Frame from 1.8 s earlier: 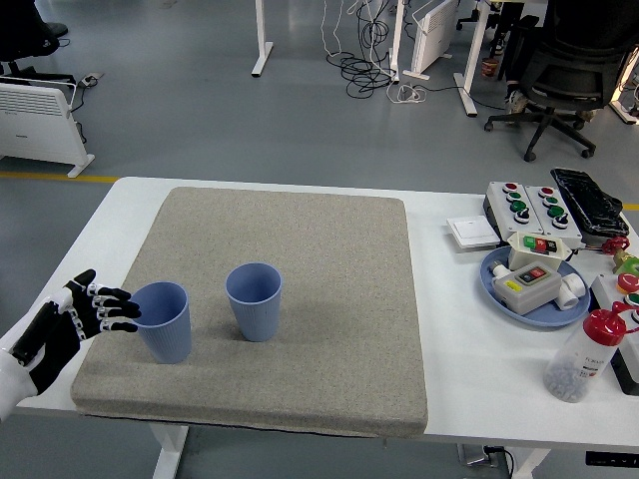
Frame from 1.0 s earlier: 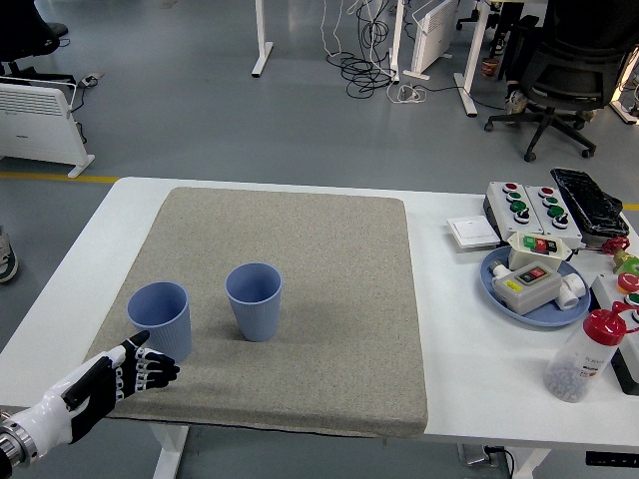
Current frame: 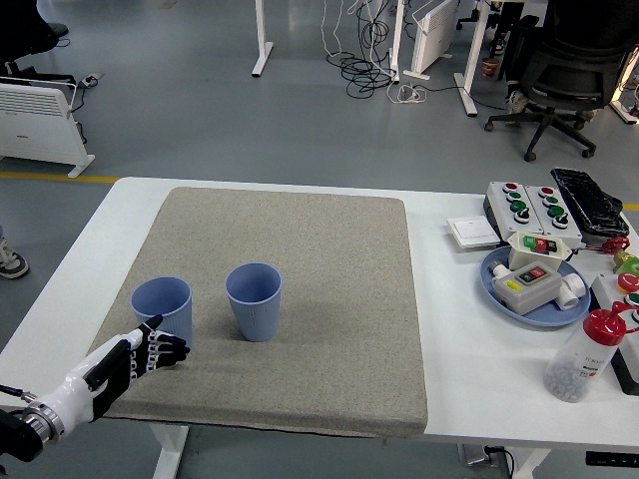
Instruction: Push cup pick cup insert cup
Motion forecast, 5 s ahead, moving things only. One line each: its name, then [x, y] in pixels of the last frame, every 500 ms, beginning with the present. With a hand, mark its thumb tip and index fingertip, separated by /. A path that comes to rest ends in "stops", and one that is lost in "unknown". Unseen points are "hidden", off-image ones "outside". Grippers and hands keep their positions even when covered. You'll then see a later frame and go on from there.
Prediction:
blue ribbed cup: [165, 316] [166, 320] [166, 320] [165, 318] [166, 310] [168, 288] [167, 272] [167, 261] [167, 255] stops
black and white robot hand: [161, 317]/[185, 342] [166, 322]/[191, 348] [169, 325]/[192, 350] [172, 325]/[193, 346] [176, 317]/[197, 336] [181, 287]/[201, 306] [178, 271]/[198, 291] [178, 259]/[197, 277] [176, 252]/[194, 271] [172, 248]/[191, 267] [182, 220]/[198, 235]

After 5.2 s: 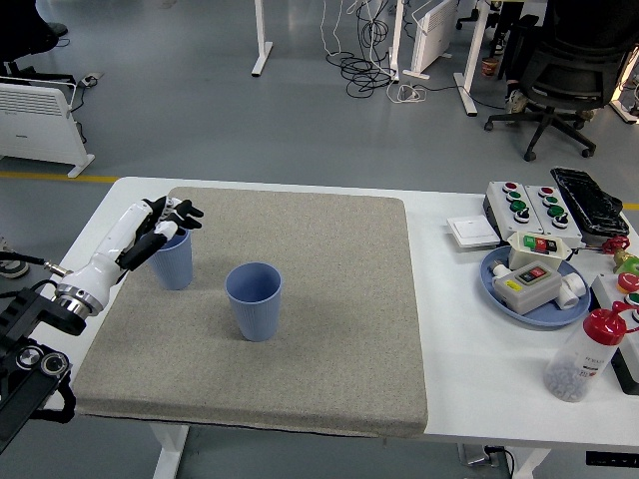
blue ribbed cup: [255, 301] [255, 301] [255, 301] [255, 301] [228, 245] [174, 188] [155, 199] [155, 215] [163, 239] [165, 245] [165, 245]
black and white robot hand: [190, 203]/[203, 215] [264, 289]/[265, 240] [268, 317]/[276, 254] [263, 315]/[275, 260] [236, 258]/[247, 202] [184, 202]/[187, 144] [166, 210]/[165, 156] [166, 225]/[165, 174] [177, 235]/[170, 180] [186, 208]/[163, 141] [84, 139]/[78, 138]

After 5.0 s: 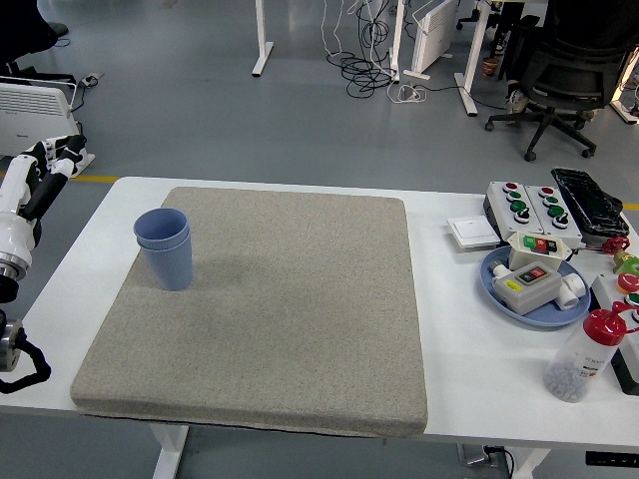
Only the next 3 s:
black and white robot hand: [84, 139]/[78, 138] [40, 234]/[77, 232] [43, 244]/[78, 240] [49, 242]/[82, 238] [46, 241]/[79, 237] stops

